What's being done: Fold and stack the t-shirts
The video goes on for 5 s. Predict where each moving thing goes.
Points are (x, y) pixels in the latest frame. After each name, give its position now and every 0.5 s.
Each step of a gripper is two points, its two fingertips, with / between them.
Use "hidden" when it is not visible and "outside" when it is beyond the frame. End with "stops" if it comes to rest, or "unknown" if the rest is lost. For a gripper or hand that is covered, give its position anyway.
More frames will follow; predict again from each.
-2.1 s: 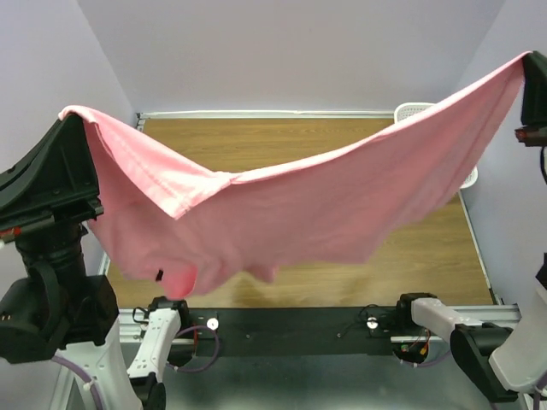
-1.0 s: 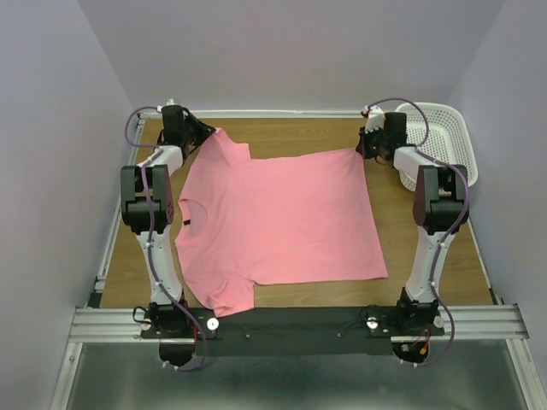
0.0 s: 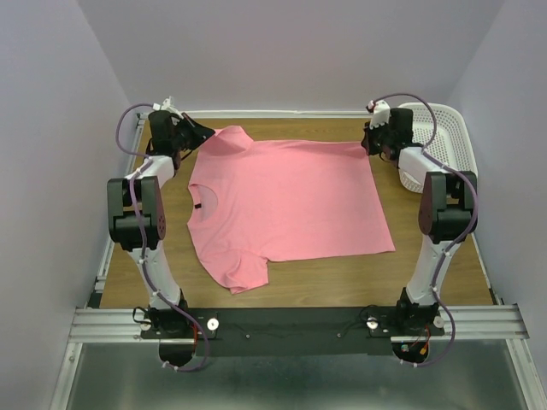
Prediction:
robot's left gripper: (212, 131)/(212, 131) (204, 136)/(204, 136) (201, 139)/(201, 139) (202, 143)/(202, 143) (203, 152)/(203, 152) (204, 157)/(204, 157) (205, 164)/(205, 164) (206, 171)/(206, 171) (207, 187)/(209, 185) (201, 169)/(213, 166) (222, 168)/(236, 169)
robot's right gripper: (362, 144)/(362, 144) (365, 148)/(365, 148) (370, 149)/(370, 149) (370, 149)/(370, 149) (370, 149)/(370, 149) (370, 149)/(370, 149) (369, 161)/(371, 160) (368, 150)/(379, 146) (362, 158)/(372, 153) (347, 169)/(356, 163) (335, 177)/(343, 169)

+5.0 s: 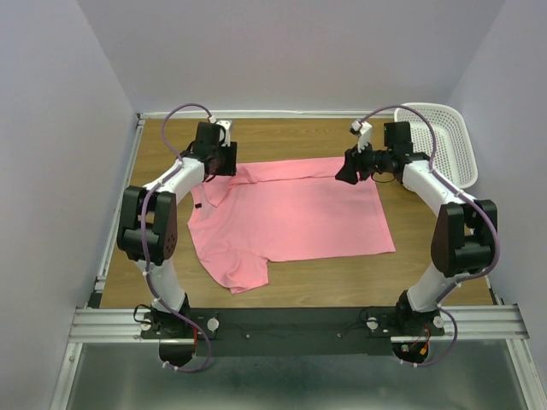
pink t-shirt: (281, 215) (281, 215) (281, 215) (281, 215) (281, 215) (281, 215) (282, 213) (289, 207) stops
robot's left gripper: (222, 169)/(236, 170) (232, 181)/(232, 181) (240, 190)/(244, 191) (214, 180)/(239, 183) (178, 185)/(205, 181) (162, 188)/(193, 189) (174, 183)/(206, 196) (219, 172)/(239, 181) (273, 249)/(286, 257) (278, 246)/(287, 251) (276, 247)/(276, 248)
robot's right gripper: (335, 177)/(343, 170) (335, 178)/(342, 171) (335, 179)/(343, 172) (332, 202)/(336, 192) (280, 286)/(272, 269) (258, 283)/(255, 276) (265, 240)/(265, 240) (294, 206)/(300, 200) (334, 191)/(341, 182) (341, 199)/(348, 189) (342, 200)/(349, 190)

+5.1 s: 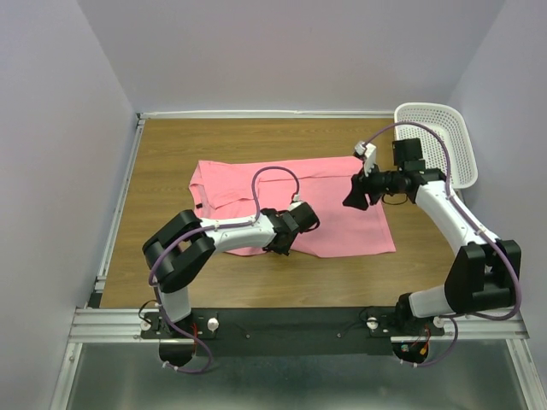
robot's left gripper: (276, 247)/(276, 247) (283, 241)/(283, 241) (281, 244)/(281, 244) (275, 237)/(275, 237) (248, 207)/(248, 207) (234, 211)/(234, 211) (231, 237)/(231, 237) (224, 259)/(224, 259) (225, 255)/(225, 255) (225, 235)/(225, 235) (221, 215)/(221, 215)
robot's right gripper: (344, 203)/(351, 193) (385, 257)/(386, 242) (391, 256)/(392, 243) (390, 247)/(390, 247) (385, 233)/(385, 233) (386, 227)/(386, 227) (390, 220)/(390, 220) (400, 222)/(400, 222) (400, 226)/(400, 226) (394, 223)/(394, 223) (394, 218)/(394, 218)

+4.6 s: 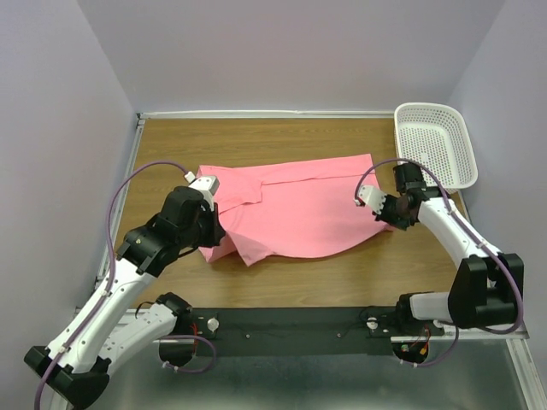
pink t-shirt: (291, 209) (293, 203) (293, 201) (293, 199) (291, 198) stops
robot's left gripper: (224, 232)/(224, 232) (220, 212)/(220, 212) (217, 197)/(217, 197) (220, 188)/(220, 188) (218, 184)/(218, 184) (217, 180)/(217, 180) (216, 179)/(216, 179) (215, 179)/(215, 179) (214, 177)/(214, 177) (217, 169)/(217, 169) (226, 170)/(226, 170)
robot's right gripper: (394, 223)/(394, 223) (394, 217)/(394, 217) (392, 209)/(392, 209) (391, 209)/(391, 209) (388, 203)/(388, 203) (384, 200)/(384, 200) (383, 199)/(383, 199) (382, 194)/(382, 194) (380, 194)/(380, 194) (375, 189)/(380, 183) (369, 189)/(374, 182)

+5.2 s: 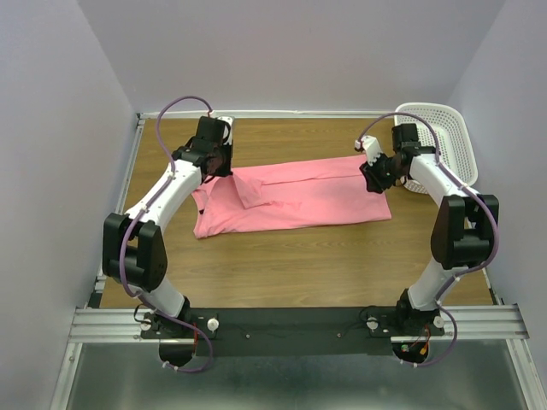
robot's left gripper: (226, 170)/(226, 170) (211, 150)/(227, 151) (153, 173)/(183, 167) (153, 181)/(182, 174) stops
robot's right gripper: (368, 190)/(373, 183) (340, 194)/(343, 185) (248, 207)/(251, 196) (244, 208)/(249, 199) (247, 205)/(248, 203) (253, 185)/(253, 185) (247, 210)/(250, 201) (245, 210)/(248, 201) (248, 206)/(249, 206) (249, 201)/(249, 201) (268, 167)/(275, 158)

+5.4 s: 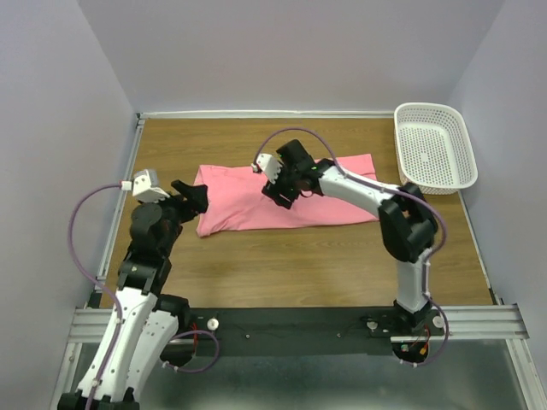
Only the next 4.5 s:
robot's left gripper: (185, 195)/(206, 186) (208, 245)/(218, 231) (199, 239)/(205, 226) (195, 230)/(198, 224) (190, 229)/(193, 223) (188, 228)/(194, 218) (194, 228)/(201, 221) (197, 228)/(201, 223) (201, 228)/(203, 226) (199, 223)/(199, 223)
robot's right gripper: (276, 204)/(283, 188) (286, 228)/(289, 210) (293, 233)/(296, 217) (327, 232)/(331, 215) (334, 231)/(336, 225) (339, 227)/(340, 224) stops

